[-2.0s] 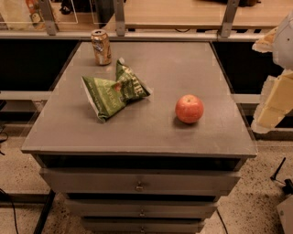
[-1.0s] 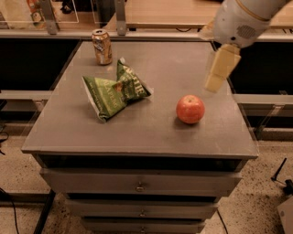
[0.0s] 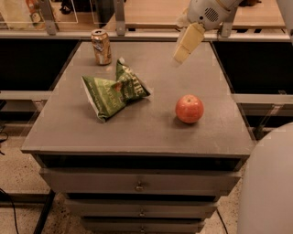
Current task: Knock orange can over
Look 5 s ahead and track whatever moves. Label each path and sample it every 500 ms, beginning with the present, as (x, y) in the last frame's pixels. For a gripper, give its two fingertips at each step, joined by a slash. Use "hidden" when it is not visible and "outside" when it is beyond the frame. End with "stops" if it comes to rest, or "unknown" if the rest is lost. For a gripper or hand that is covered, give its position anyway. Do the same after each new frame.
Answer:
green chip bag: (115, 91) (115, 91) (115, 91) (114, 91) (113, 91) (107, 90) stops
robot gripper: (175, 64)/(177, 23) (170, 65)/(172, 24) (158, 67)/(163, 27) (141, 71)/(153, 30) (126, 76)/(146, 39) (121, 72)/(146, 34) (120, 71)/(147, 34) (115, 61)/(148, 30) (113, 53)/(147, 29) (112, 49)/(145, 29) (110, 49)/(140, 31)

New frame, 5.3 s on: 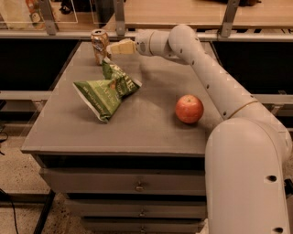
robot gripper: (108, 49)/(137, 32) (108, 49)/(137, 32) (105, 48)/(133, 31) (99, 46)/(126, 29) (92, 40)/(119, 22) (91, 41)/(117, 22) (89, 42)/(115, 21) (87, 44)/(113, 20) (86, 48)/(108, 22) (88, 50)/(103, 28) (90, 50)/(100, 33)

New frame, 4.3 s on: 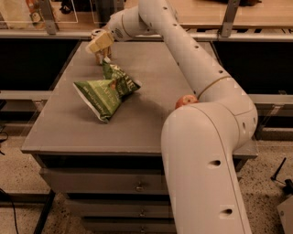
orange soda can: (101, 47) (101, 47) (101, 47) (100, 47) (97, 45) (95, 40) (102, 29) (113, 18) (121, 15) (125, 15) (133, 17)
robot gripper: (87, 49)/(104, 27) (89, 50)/(101, 31) (92, 49)/(98, 35) (92, 47)/(97, 38) (90, 46)/(94, 37) (88, 42)/(92, 32) (94, 30)/(98, 21) (105, 17)/(109, 10) (112, 13)/(117, 6) (116, 13)/(121, 6) (124, 16)/(128, 8)

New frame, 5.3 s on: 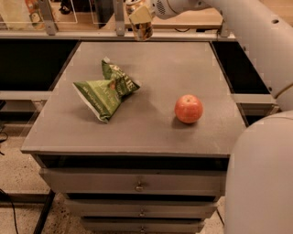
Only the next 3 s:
orange soda can: (139, 20) (156, 22) (174, 29) (190, 39) (202, 53) (205, 62) (201, 71)
robot gripper: (130, 20)/(134, 11) (147, 23)/(150, 13) (165, 30)/(168, 20) (181, 42)/(183, 30) (193, 57)/(194, 44) (196, 66)/(197, 53) (192, 74)/(193, 61)

